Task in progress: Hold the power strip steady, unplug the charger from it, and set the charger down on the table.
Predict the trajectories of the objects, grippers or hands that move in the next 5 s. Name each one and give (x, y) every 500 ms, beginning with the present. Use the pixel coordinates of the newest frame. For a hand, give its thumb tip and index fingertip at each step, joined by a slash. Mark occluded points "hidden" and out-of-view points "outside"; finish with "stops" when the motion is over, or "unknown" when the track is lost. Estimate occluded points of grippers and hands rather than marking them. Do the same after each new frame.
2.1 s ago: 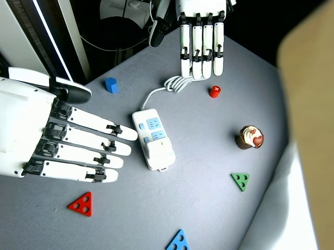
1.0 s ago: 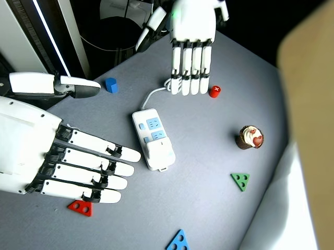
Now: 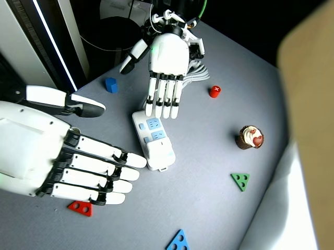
left robot hand: (103, 110)/(145, 163) (121, 110)/(161, 153) (136, 115)/(174, 151) (142, 117)/(178, 147) (149, 126)/(181, 157) (154, 133)/(184, 164) (154, 132)/(183, 162) (153, 133)/(181, 163) (153, 136)/(180, 165) (152, 137)/(177, 163) (151, 140)/(172, 161)
right robot hand: (123, 72)/(148, 115) (118, 80)/(141, 123) (119, 82)/(141, 123) stops

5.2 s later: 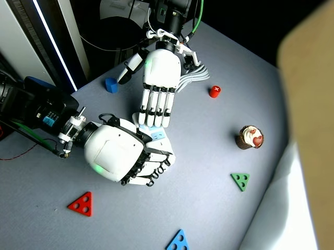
white charger: (159, 149) (159, 149) (158, 149) (140, 160) (122, 167) (112, 169) (109, 167) (109, 164) stops
left robot hand: (151, 142)/(170, 160) (151, 142)/(169, 161) (150, 143)/(169, 161) (131, 153)/(150, 171) (113, 160)/(132, 178) (99, 165)/(120, 179) (96, 167)/(118, 174) (99, 164)/(120, 164) (100, 158)/(131, 166) (106, 157)/(143, 185) (109, 143)/(145, 181)
right robot hand: (120, 82)/(141, 124) (120, 82)/(141, 124) (120, 82)/(141, 124) (120, 82)/(141, 124) (120, 82)/(141, 124) (120, 82)/(141, 124) (120, 82)/(141, 124) (120, 82)/(141, 124) (120, 82)/(141, 124) (125, 80)/(148, 122) (127, 70)/(158, 118)

